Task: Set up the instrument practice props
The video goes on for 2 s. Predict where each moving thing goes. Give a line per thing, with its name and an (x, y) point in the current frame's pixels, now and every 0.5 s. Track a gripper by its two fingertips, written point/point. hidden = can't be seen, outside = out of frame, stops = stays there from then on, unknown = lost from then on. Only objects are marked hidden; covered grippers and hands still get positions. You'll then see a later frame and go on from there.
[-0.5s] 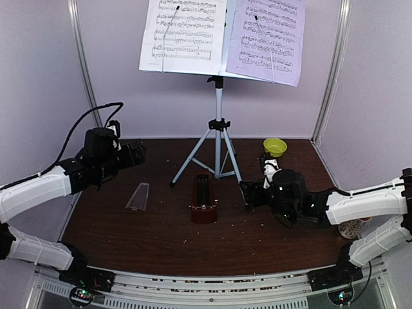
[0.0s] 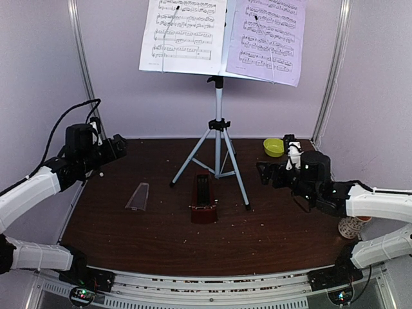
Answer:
robot's left gripper: (106, 151)/(127, 142) (113, 146)/(134, 140) (120, 158)/(141, 153) (123, 169)/(144, 164) (122, 169)/(143, 165)
robot's right gripper: (258, 164)/(281, 163) (281, 150)/(301, 153) (275, 169)/(293, 172) (272, 175)/(290, 177) (272, 175)/(290, 177)

